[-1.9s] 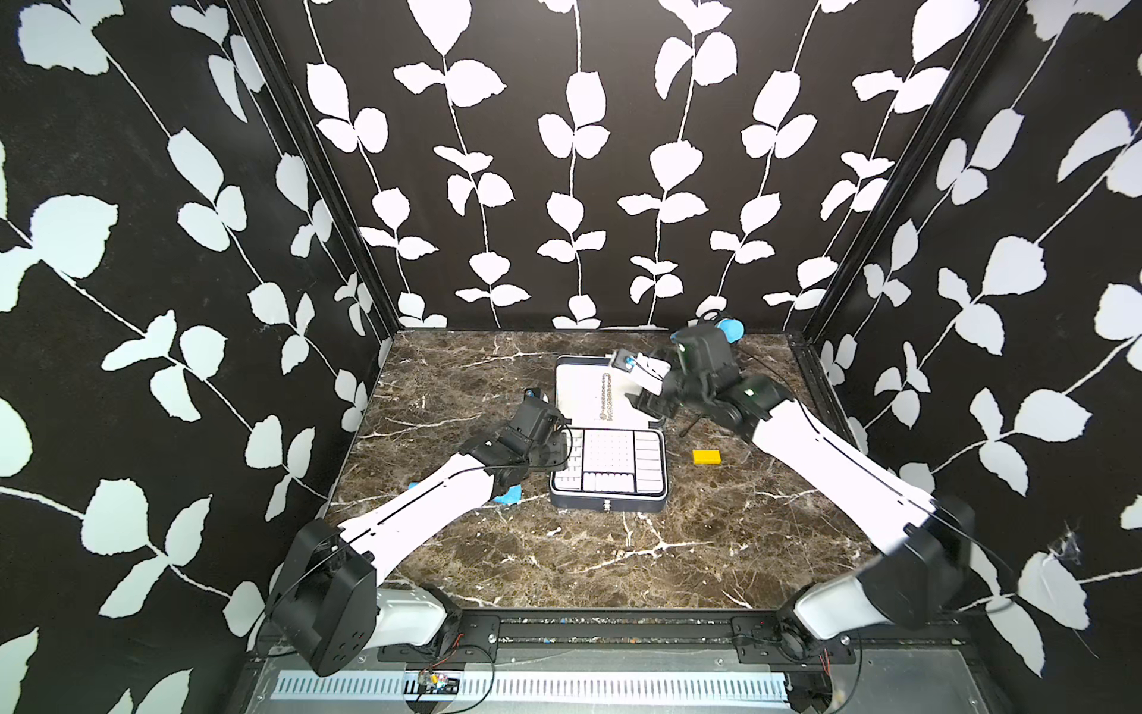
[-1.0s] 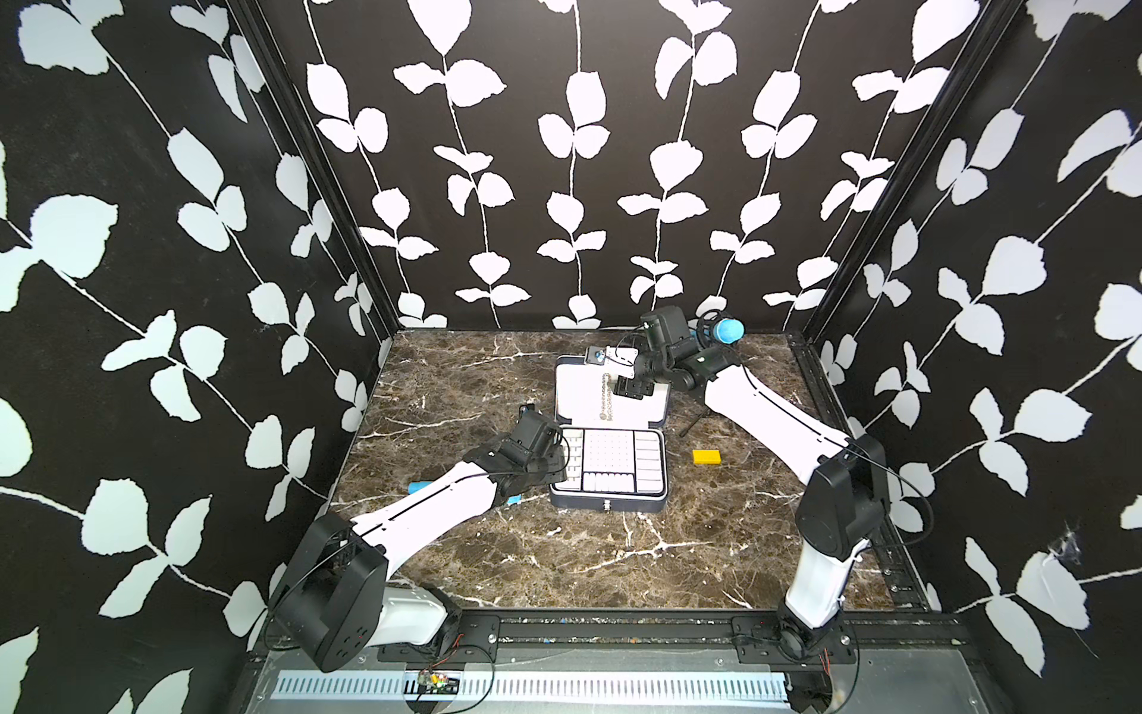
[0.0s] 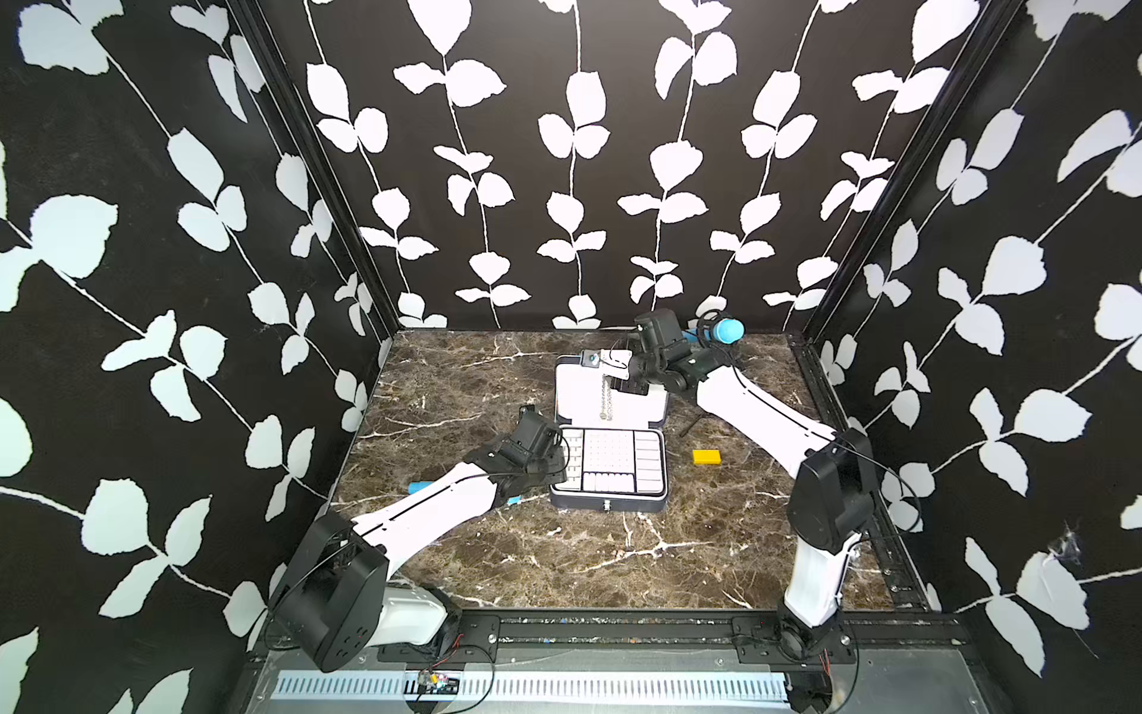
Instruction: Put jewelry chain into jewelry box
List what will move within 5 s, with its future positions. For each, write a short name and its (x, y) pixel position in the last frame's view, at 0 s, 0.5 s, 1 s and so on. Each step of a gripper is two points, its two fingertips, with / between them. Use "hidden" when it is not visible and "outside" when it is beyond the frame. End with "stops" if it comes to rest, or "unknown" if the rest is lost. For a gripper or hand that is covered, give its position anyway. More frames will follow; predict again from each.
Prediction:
robot's right gripper: (606, 377)/(610, 354) (607, 371)/(609, 356) (606, 375)/(610, 352) (607, 363)/(620, 331) (604, 368)/(618, 338) (606, 376)/(621, 343) (604, 372)/(618, 340) (606, 372)/(617, 347) (608, 371)/(614, 353) (608, 370)/(615, 354) (610, 363)/(629, 329)

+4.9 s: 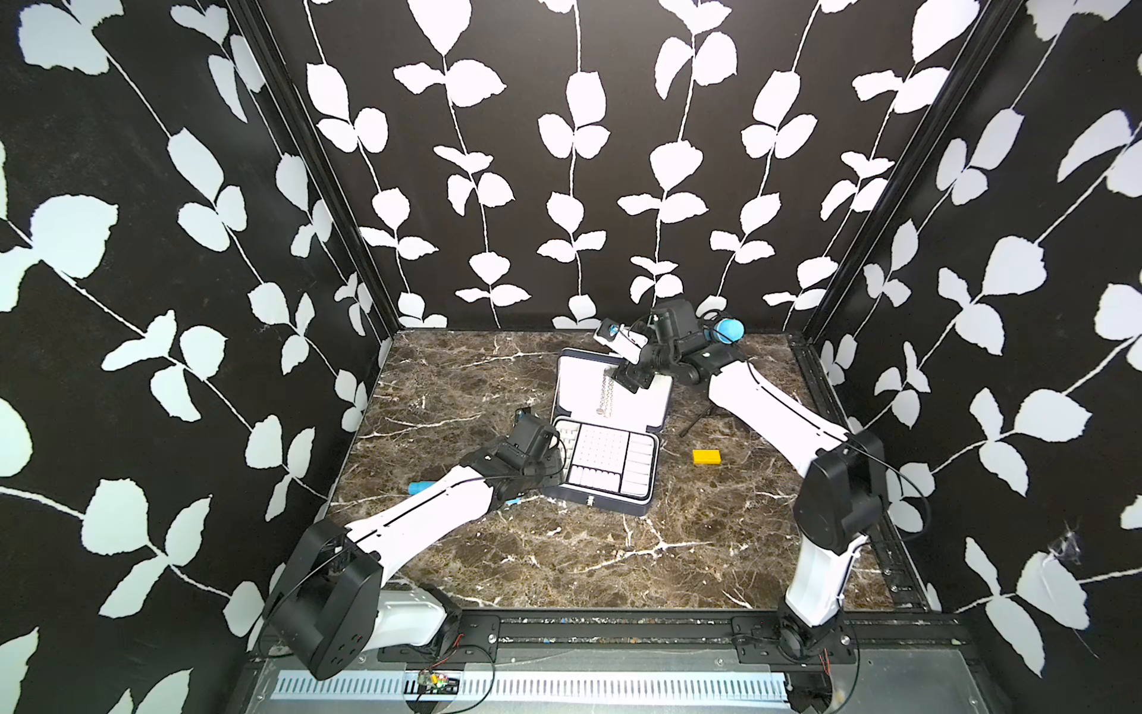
robot's left gripper: (534, 470)/(560, 465) (526, 456)/(553, 449) (543, 461)/(566, 453) (550, 475)/(575, 470) (560, 411)/(587, 409) (576, 403)/(602, 401) (584, 407)/(610, 406) (590, 412)/(613, 410) (591, 414)/(614, 411) (599, 409)/(620, 406) (606, 403)/(626, 401)
robot's right gripper: (606, 372)/(622, 339) (639, 372)/(671, 350) (665, 415)/(700, 412) (678, 414)/(706, 424) (658, 396)/(670, 419) (644, 391)/(650, 412) (641, 391)/(642, 400) (640, 395)/(640, 396) stops

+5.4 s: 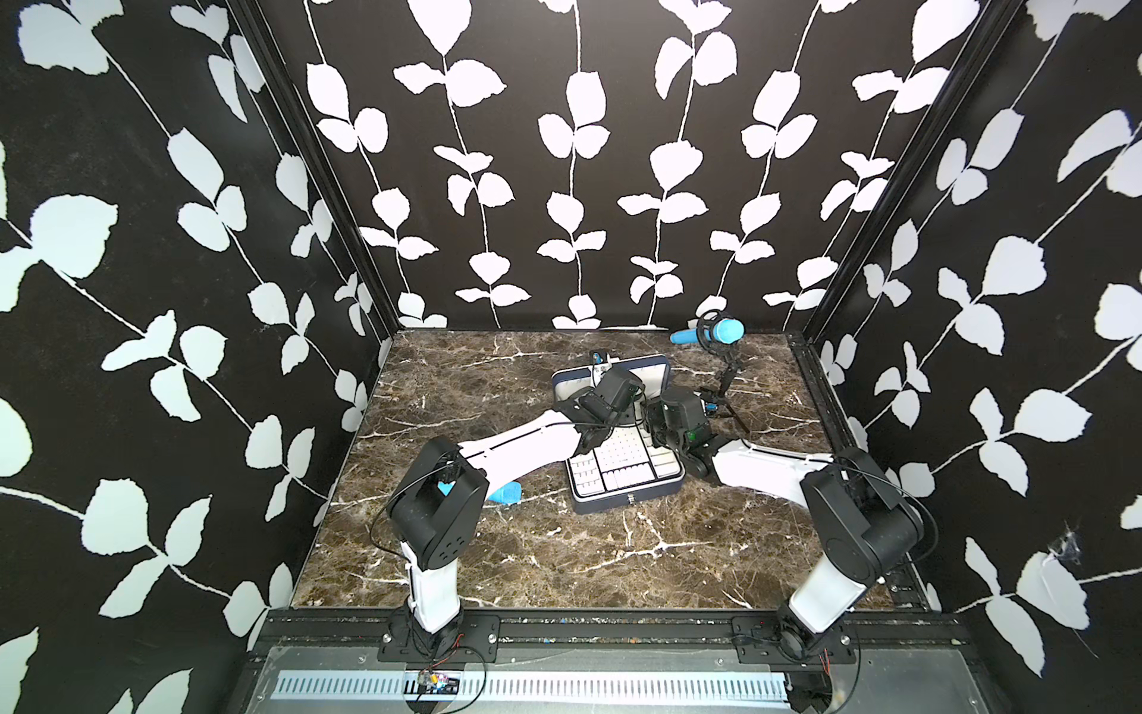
robot's left gripper: (609, 401)/(624, 399) (607, 398)/(623, 396) (610, 397)/(616, 396) (612, 395)/(613, 395) (615, 396)/(616, 396) (619, 395)/(620, 395) (619, 377)/(620, 377) (614, 372)/(615, 372) (613, 369)/(613, 369) (613, 369)/(614, 369) (610, 382)/(611, 382)

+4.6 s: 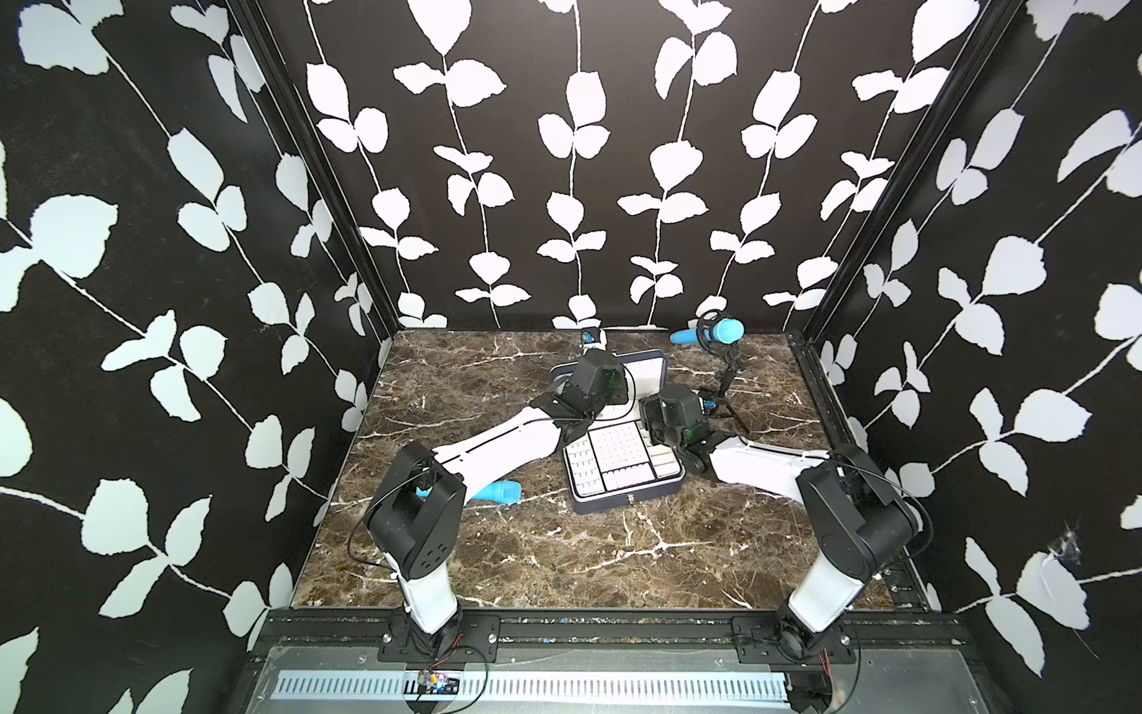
robot's left gripper: (613, 371)/(613, 371) (610, 384)/(611, 383) (604, 390)/(617, 390) (604, 397)/(624, 397) (580, 372)/(606, 374) (529, 398)/(557, 395) (526, 401)/(554, 398) (520, 416)/(548, 412) (495, 434)/(535, 426) (438, 420)/(489, 414) (453, 423)/(494, 434)
robot's right gripper: (640, 402)/(640, 402) (640, 402)/(640, 402) (640, 402)/(640, 402) (639, 401)/(639, 401) (636, 399)/(636, 400) (633, 393)/(634, 398) (629, 388)/(635, 407) (647, 407)/(669, 419) (684, 442)/(714, 447) (718, 407)/(765, 414) (750, 431)/(798, 430)

